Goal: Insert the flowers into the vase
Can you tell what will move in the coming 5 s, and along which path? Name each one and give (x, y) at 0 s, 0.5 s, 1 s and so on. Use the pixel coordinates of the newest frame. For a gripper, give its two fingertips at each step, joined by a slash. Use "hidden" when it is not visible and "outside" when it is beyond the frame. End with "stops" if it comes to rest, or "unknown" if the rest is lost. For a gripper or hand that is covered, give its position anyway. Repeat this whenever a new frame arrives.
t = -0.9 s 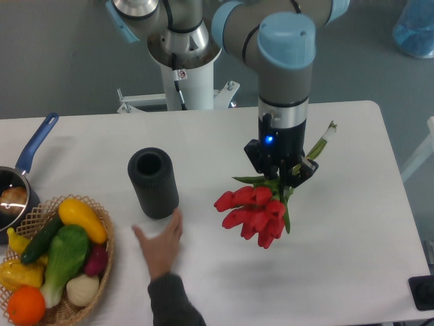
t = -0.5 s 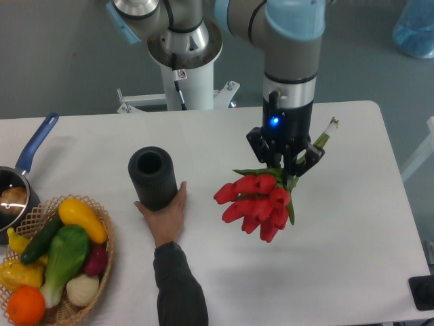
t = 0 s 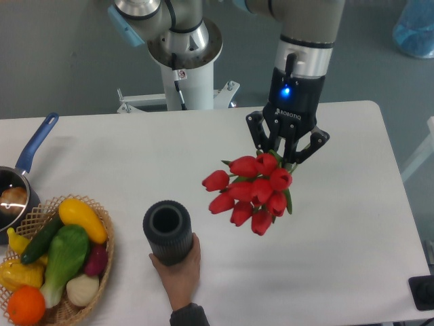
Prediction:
red tulip bouquet: (254, 190) (216, 175) (164, 173) (135, 169) (138, 175) (138, 184) (137, 194) (139, 206) (142, 216) (148, 220) (161, 213)
gripper: (276, 178)/(276, 178) (236, 175)/(236, 175) (182, 183)/(182, 183) (144, 180)/(143, 178) (155, 199)/(153, 196) (149, 196)/(146, 192) (152, 208)/(148, 203) (150, 218)/(145, 211) (156, 224)/(148, 212) (175, 233)/(146, 195) (200, 229)/(168, 194)

